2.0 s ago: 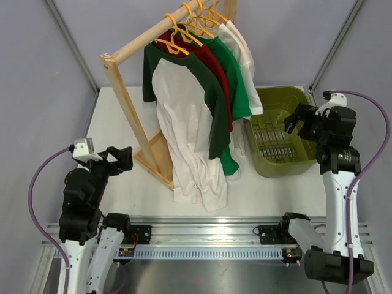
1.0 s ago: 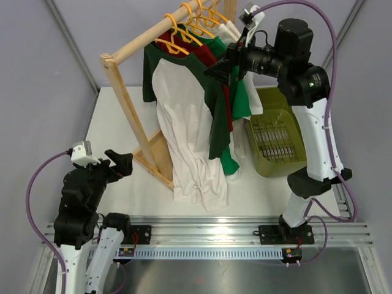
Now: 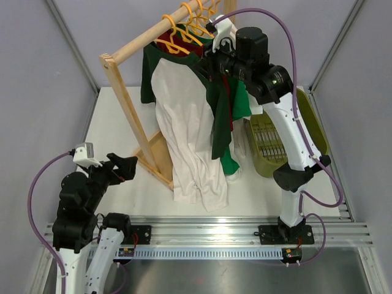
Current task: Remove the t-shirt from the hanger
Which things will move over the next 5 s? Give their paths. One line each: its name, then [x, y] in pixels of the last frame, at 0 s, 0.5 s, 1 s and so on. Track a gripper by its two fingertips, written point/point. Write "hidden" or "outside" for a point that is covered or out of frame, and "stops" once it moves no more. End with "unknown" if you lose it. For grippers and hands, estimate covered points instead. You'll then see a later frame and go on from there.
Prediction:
white t-shirt with green sleeves: [189, 119] [191, 115] [205, 131] [222, 157] [223, 159] [223, 158] [225, 159] [227, 161] [230, 163] stops
orange plastic hanger: [175, 54] [182, 49] [199, 85] [218, 128] [220, 130] [221, 132] [224, 135] [228, 140] [230, 140] [229, 140] [225, 142]
robot's left gripper: [115, 160]/[136, 156] [125, 155]/[144, 162] [141, 144]/[156, 154] [169, 149]/[183, 159] [192, 143]/[209, 140] [196, 132]/[199, 131] [187, 133]/[187, 132] [186, 132]/[186, 132] [189, 129]/[189, 129] [190, 129]/[190, 129] [186, 133]/[186, 133]
robot's right gripper: [194, 67]/[196, 65] [198, 58]/[200, 56] [225, 95]/[226, 93] [247, 140]/[248, 138] [250, 144]/[251, 142] [250, 144]/[251, 142] [258, 152]/[259, 150] [262, 152]/[262, 149] [265, 146]/[265, 143] [267, 142]/[267, 138] [261, 146]/[261, 143]

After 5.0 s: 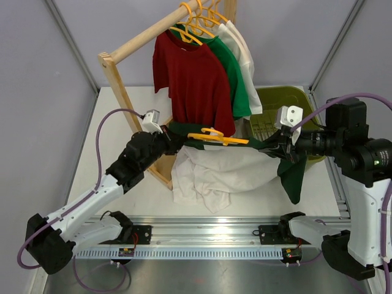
white t-shirt with green sleeves: [230, 165] [227, 168] [224, 169] [223, 171] [223, 173] [218, 172] [206, 168] [203, 165] [202, 163] [202, 158] [207, 152]
orange plastic hanger: [224, 142] [221, 149] [215, 153] [211, 153] [210, 152] [205, 152] [188, 152] [183, 150] [181, 149] stops
robot's left gripper: [185, 136]/[185, 136] [167, 145]/[183, 152] [174, 148]/[188, 164] [192, 142]/[202, 161] [202, 157]/[202, 158] [190, 154]/[191, 155] [172, 154]/[173, 154] [169, 154]/[170, 155] [168, 154]/[169, 155] [166, 153]/[166, 153] [169, 153]/[170, 154]
robot's right gripper: [259, 148]/[260, 145] [256, 155]/[257, 153] [247, 153]/[248, 151] [242, 151]/[242, 149] [241, 148]/[241, 146] [242, 158]/[245, 137] [247, 162]/[252, 142] [239, 151]/[244, 133] [235, 150]/[238, 136] [238, 138]/[238, 138] [251, 106]/[251, 106]

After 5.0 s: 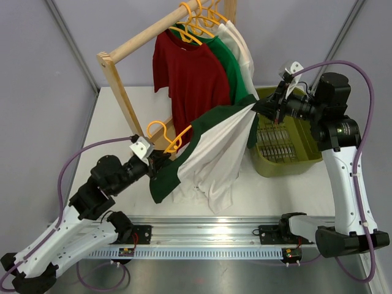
white t-shirt with green sleeves: [207, 151] [212, 151] [212, 154] [210, 153] [208, 164] [205, 181] [206, 183] stops
orange plastic hanger: [181, 147] [174, 146] [170, 145] [171, 141] [186, 127] [203, 117] [201, 133] [194, 158] [197, 169] [197, 166] [197, 163]
robot's left gripper: [170, 153]/[170, 153] [159, 152]/[159, 153] [148, 157]/[148, 158] [150, 152]/[150, 153] [155, 129]/[156, 130] [189, 124]/[189, 125] [184, 138]/[185, 139] [178, 157]/[178, 158] [189, 164]/[189, 165] [186, 161]/[187, 162] [185, 160]/[186, 161]
robot's right gripper: [251, 105]/[251, 105] [275, 100]/[275, 100] [277, 111]/[277, 111] [275, 118]/[275, 118] [271, 136]/[271, 136] [256, 152]/[256, 152] [255, 160]/[259, 147] [252, 168]/[253, 146] [233, 175]/[232, 158] [233, 172]/[233, 154] [229, 167]/[228, 165]

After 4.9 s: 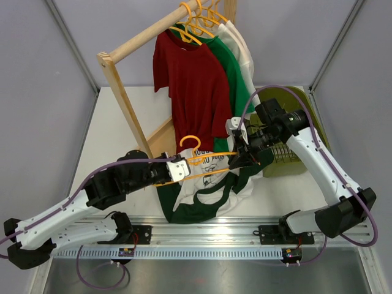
white t-shirt with green sleeves: [208, 183] [208, 183] [208, 183] [208, 183] [208, 183] [208, 183] [208, 183] [213, 176] [219, 161] [238, 139] [285, 101]
orange plastic hanger: [196, 164] [205, 153] [207, 111] [178, 59] [171, 60] stops
robot's left gripper: [185, 160]/[185, 161] [179, 145]/[190, 168] [144, 152]/[162, 173] [142, 162]/[160, 178] [154, 166]/[173, 180] [169, 171]/[188, 184] [184, 174]/[196, 179] [197, 168]/[198, 169] [221, 131]/[222, 132] [206, 113]/[222, 134] [148, 139]/[167, 159]
robot's right gripper: [229, 168]/[228, 164] [236, 164]/[236, 162] [242, 115]/[244, 113] [197, 78]/[198, 76] [187, 81]/[189, 78] [217, 110]/[231, 86] [235, 165]/[241, 144] [236, 185]/[234, 163] [213, 167]/[205, 147] [229, 135]/[228, 132] [294, 57]/[297, 55]

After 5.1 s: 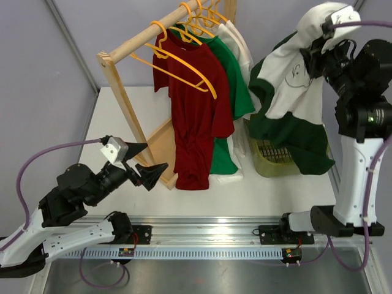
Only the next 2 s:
white t-shirt with green sleeves: [293, 95] [289, 114] [280, 138] [280, 141] [280, 141]
robot's left gripper: [148, 145]/[168, 163] [140, 155]/[160, 170] [142, 159]/[162, 173] [142, 163]/[162, 173] unknown
robot's right gripper: [303, 48]/[307, 46] [275, 97]/[278, 97] [277, 126]/[297, 123] [287, 117]/[311, 118] unknown

